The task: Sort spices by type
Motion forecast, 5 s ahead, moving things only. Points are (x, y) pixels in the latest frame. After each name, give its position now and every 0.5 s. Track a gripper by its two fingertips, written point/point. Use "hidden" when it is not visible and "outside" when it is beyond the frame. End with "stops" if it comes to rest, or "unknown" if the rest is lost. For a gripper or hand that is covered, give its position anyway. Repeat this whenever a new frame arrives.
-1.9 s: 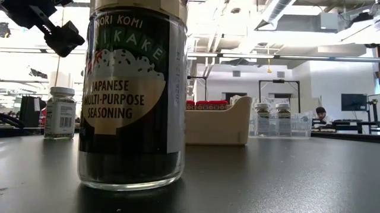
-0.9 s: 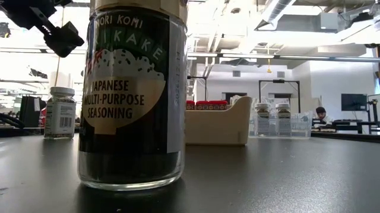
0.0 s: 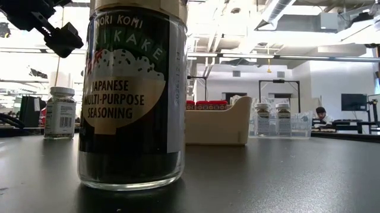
robot's left gripper: (81, 44)/(49, 13) (86, 45)/(59, 18) (88, 46)/(63, 20) (87, 50)/(62, 24) (87, 53)/(64, 27) (86, 53)/(65, 27) (86, 53)/(65, 26) (87, 53)/(65, 26) (87, 53)/(66, 26) (92, 55)/(79, 30) (97, 56)/(88, 35)
robot's right gripper: outside outside outside outside outside outside outside outside outside/(352, 7) (306, 60)/(296, 64) (318, 88)/(299, 92)

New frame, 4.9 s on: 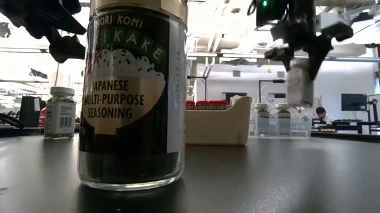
white-capped bagel seasoning jar: (300, 83) (286, 102) (275, 118) (275, 118) (275, 118) (275, 118) (275, 118) (275, 118) (276, 112) (281, 93) (286, 75)
robot's left gripper: (96, 56)/(87, 34) (96, 57)/(88, 36) (94, 62)/(86, 43) (94, 62)/(86, 44) (94, 62)/(86, 44) (94, 63)/(85, 44) (91, 67)/(82, 51) stops
robot's right gripper: (313, 81)/(296, 85) (302, 101)/(281, 101) (300, 100)/(263, 98) (292, 96)/(258, 92) (278, 66)/(270, 72) (272, 72)/(277, 79) (266, 82)/(269, 89) (279, 111)/(280, 113) (277, 111)/(278, 113) (282, 79)/(282, 83) (290, 67)/(289, 70)

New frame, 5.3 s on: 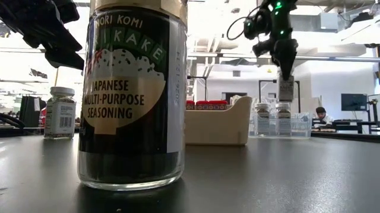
white-capped bagel seasoning jar: (286, 84) (289, 96) (291, 106) (290, 110) (290, 114) (292, 116) (295, 117) (298, 119) stops
robot's right gripper: (287, 81)/(286, 82) (293, 93)/(292, 94) (293, 103)/(291, 104) (295, 110)/(293, 111) (291, 110)/(290, 111) (293, 110)/(292, 111) (293, 110)/(292, 111) (295, 112)/(295, 112) (295, 117)/(294, 115) (295, 116)/(293, 115) (299, 116)/(296, 115)

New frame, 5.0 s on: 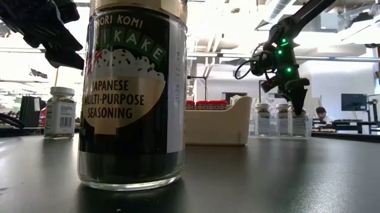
robot's left gripper: (91, 67)/(83, 50) (91, 67)/(83, 50) (91, 67)/(83, 50) (91, 67)/(83, 50) (91, 67)/(83, 50) (89, 59)/(82, 41) (68, 57)/(73, 47) (61, 67)/(60, 58) (64, 66)/(72, 55) (62, 70)/(77, 60) (57, 83)/(75, 78)
robot's right gripper: (299, 116)/(296, 115) (298, 116)/(295, 116) (294, 116)/(292, 114) (288, 92)/(289, 91) (263, 35)/(277, 48) (265, 25)/(281, 45) (283, 24)/(298, 45) (287, 24)/(297, 44) (283, 22)/(294, 43) (275, 26)/(288, 46) (274, 25)/(287, 46)

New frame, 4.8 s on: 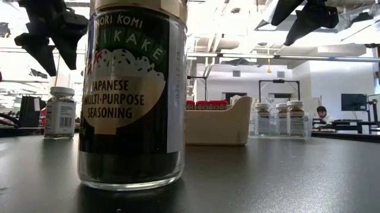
white-capped bagel seasoning jar: (61, 113) (61, 113) (60, 113) (60, 111) (57, 95) (58, 78) (66, 88) (64, 102) (59, 105) stops
robot's left gripper: (57, 74)/(74, 70) (58, 94)/(76, 88) (58, 107)/(74, 105) (58, 111)/(67, 109) (60, 104)/(48, 98) (68, 75)/(38, 72) (87, 95)/(56, 93) (87, 97)/(43, 96) (90, 89)/(39, 85) (83, 60)/(32, 46) (59, 41)/(77, 33)
robot's right gripper: (274, 25)/(287, 46) (274, 25)/(287, 45) (274, 25)/(287, 46) (275, 25)/(287, 46) (275, 26)/(287, 46) (275, 26)/(286, 45) (275, 25)/(286, 45) (276, 25)/(287, 45) (275, 24)/(286, 45) (277, 26)/(286, 45) (292, 32)/(297, 48)

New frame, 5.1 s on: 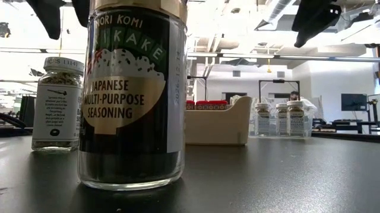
white-capped bagel seasoning jar: (59, 105) (59, 105) (59, 105) (59, 105) (64, 105) (68, 105) (71, 97) (75, 83) hidden hidden (229, 52)
robot's left gripper: (58, 42)/(85, 32) (54, 47)/(87, 41) (58, 58)/(100, 52) (55, 59)/(99, 55) (56, 83)/(101, 81) (53, 95)/(102, 96) (51, 101)/(94, 103) (49, 100)/(82, 103) (94, 48)/(114, 45) (187, 19)/(193, 13) (230, 43)/(232, 40)
robot's right gripper: (295, 31)/(298, 47) (328, 38)/(329, 50) (367, 34)/(355, 50) (372, 47)/(358, 66) (373, 45)/(358, 64) (373, 44)/(358, 64) (373, 44)/(358, 64) (373, 47)/(357, 65) (352, 57)/(346, 71) (316, 65)/(326, 76) (307, 66)/(322, 78)

